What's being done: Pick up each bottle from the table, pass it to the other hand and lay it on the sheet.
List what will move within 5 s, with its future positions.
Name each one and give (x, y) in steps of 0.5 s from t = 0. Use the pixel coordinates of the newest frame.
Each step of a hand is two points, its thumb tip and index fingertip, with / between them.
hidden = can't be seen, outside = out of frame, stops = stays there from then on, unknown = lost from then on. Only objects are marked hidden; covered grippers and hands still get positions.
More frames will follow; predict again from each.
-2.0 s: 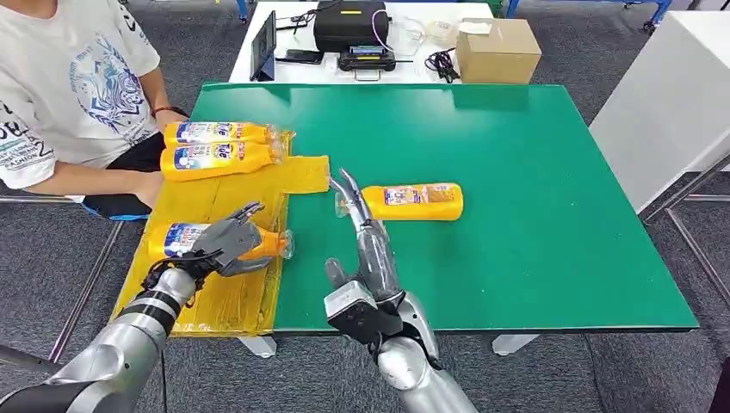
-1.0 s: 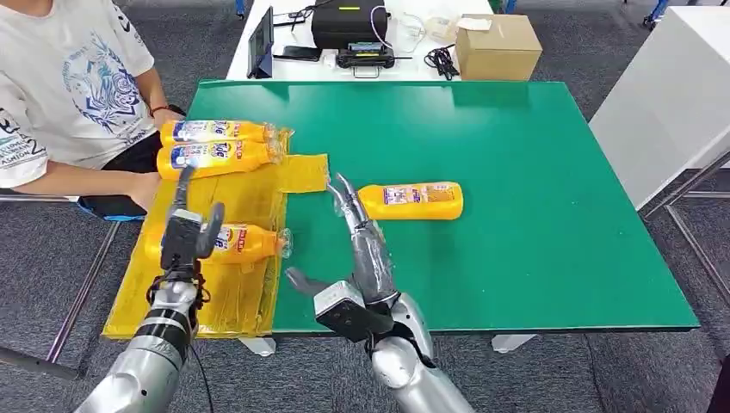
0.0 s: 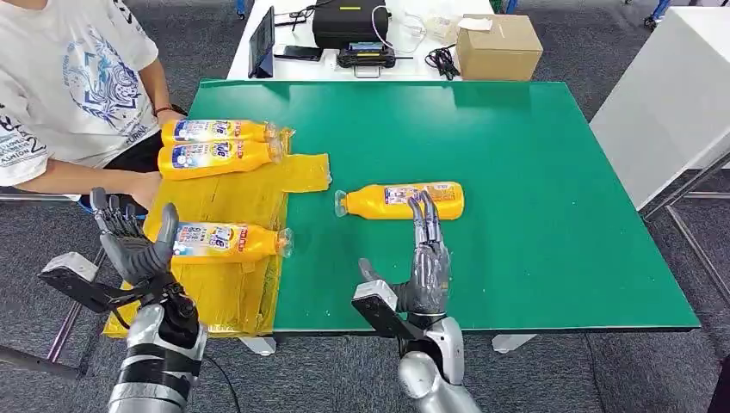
orange detergent bottle: (214, 242) (214, 242) (214, 242) (210, 227) (210, 204) (210, 196) stops
orange detergent bottle: (403, 201) (403, 201) (403, 201) (403, 201) (403, 201) (403, 240) (401, 252) stops
left robot hand: (170, 205)/(98, 189) (206, 220)/(141, 187) (241, 235)/(183, 185) (266, 248)/(201, 188) (268, 247)/(205, 188) (268, 246)/(205, 189) (268, 248)/(208, 191) (268, 249)/(209, 192) (271, 252)/(214, 193) (277, 255)/(225, 196) (279, 252)/(230, 194)
right robot hand: (363, 261)/(425, 192) (376, 259)/(438, 197) (389, 256)/(450, 202) (381, 266)/(453, 204) (383, 264)/(458, 201) (383, 266)/(459, 202) (381, 267)/(453, 203) (373, 277)/(430, 210) (380, 271)/(411, 211) (388, 270)/(400, 209) (400, 272)/(400, 213)
human hand (person's right) on the left: (163, 177)/(167, 191) (144, 155)/(147, 169) (125, 133)/(127, 148) (177, 200)/(173, 220) (284, 169)/(298, 177) (363, 227)/(355, 253) (351, 224)/(349, 245) (196, 71)/(208, 52) (152, 13)/(181, 16) outside outside

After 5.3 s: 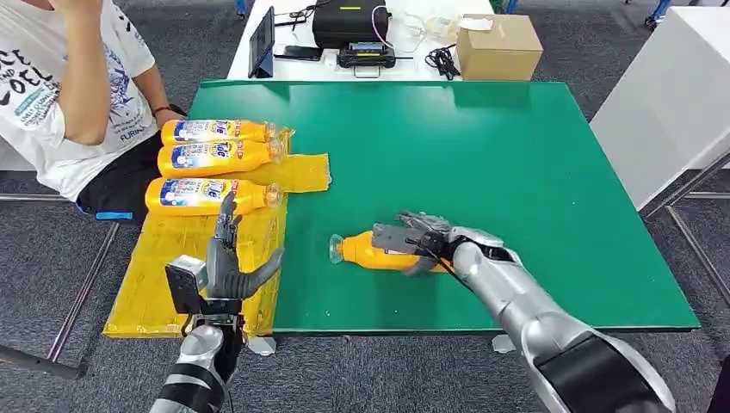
orange detergent bottle: (401, 250) (396, 226) (391, 201) (386, 177) (448, 188) (354, 224) (332, 232) (311, 247) (290, 261) (278, 270) (275, 266)
left robot hand: (281, 250)/(233, 193) (279, 252)/(232, 197) (278, 254)/(231, 201) (276, 256)/(230, 205) (291, 259)/(258, 201) (323, 277)/(297, 203) (323, 277)/(290, 212) (316, 279)/(291, 220) (309, 282)/(291, 227) (305, 281)/(290, 233) (301, 271)/(279, 232)
right robot hand: (407, 273)/(400, 216) (403, 257)/(407, 200) (398, 241)/(413, 184) (394, 225)/(420, 169) (432, 229)/(484, 191) (355, 269)/(387, 219) (335, 275)/(365, 227) (320, 288)/(344, 242) (305, 300)/(323, 256) (295, 310)/(312, 255) (296, 306)/(323, 229)

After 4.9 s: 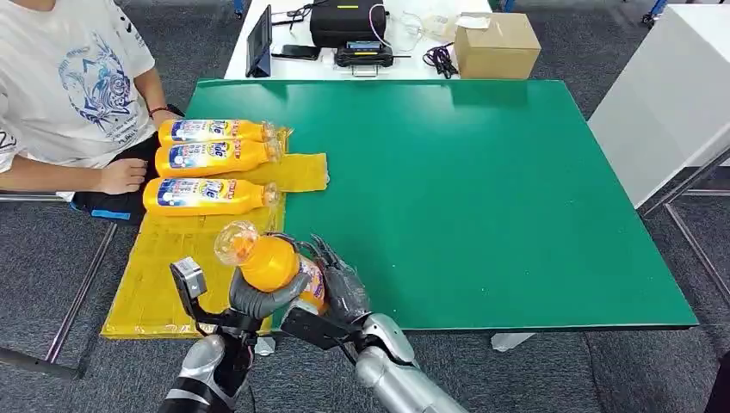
orange detergent bottle: (279, 269) (258, 251) (228, 241) (199, 240) (200, 250) (205, 247) stops
left robot hand: (306, 276)/(285, 236) (282, 250)/(255, 216) (253, 244)/(240, 211) (221, 251)/(232, 215) (230, 260)/(234, 226) (244, 259)/(240, 223) (256, 260)/(247, 216) (249, 254)/(249, 207) (214, 219)/(195, 187) (204, 214)/(148, 180) (260, 274)/(203, 222)
right robot hand: (292, 314)/(316, 236) (311, 277)/(352, 202) (351, 264)/(372, 182) (386, 261)/(398, 160) (374, 266)/(395, 165) (341, 269)/(384, 169) (315, 271)/(372, 173) (306, 271)/(362, 180) (309, 268)/(367, 184) (338, 268)/(406, 197) (375, 288)/(447, 232)
human hand (person's right) on the left: (144, 161)/(146, 170) (145, 160)/(147, 169) (144, 159)/(146, 168) (142, 159)/(144, 168) (142, 159)/(144, 168) (143, 160)/(145, 169) (147, 159)/(150, 169) (176, 118)/(184, 125) (228, 57)/(243, 62) (236, 56)/(251, 60) (237, 55)/(253, 60)
human hand (person's left) on the right: (181, 117)/(175, 129) (181, 117)/(175, 129) (181, 117)/(175, 129) (181, 117)/(175, 129) (182, 118)/(175, 129) (184, 118)/(177, 130) (201, 88)/(199, 90) (235, 46)/(244, 31) (248, 50)/(262, 28) (245, 48)/(259, 24) (245, 47)/(258, 23)

